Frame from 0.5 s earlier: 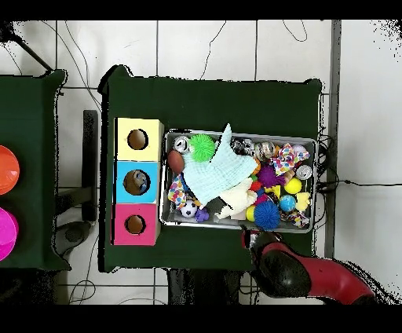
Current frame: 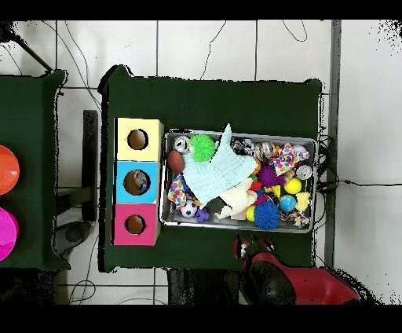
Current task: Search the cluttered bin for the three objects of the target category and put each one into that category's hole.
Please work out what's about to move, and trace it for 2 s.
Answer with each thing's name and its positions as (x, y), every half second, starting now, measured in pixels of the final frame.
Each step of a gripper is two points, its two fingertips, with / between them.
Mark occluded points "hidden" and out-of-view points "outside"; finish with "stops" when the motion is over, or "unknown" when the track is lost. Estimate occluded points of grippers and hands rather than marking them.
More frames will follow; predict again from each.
gripper: (243, 234)/(255, 234) (244, 239)/(256, 239) (247, 240)/(260, 240) (259, 230)/(272, 232) (257, 222)/(270, 224)

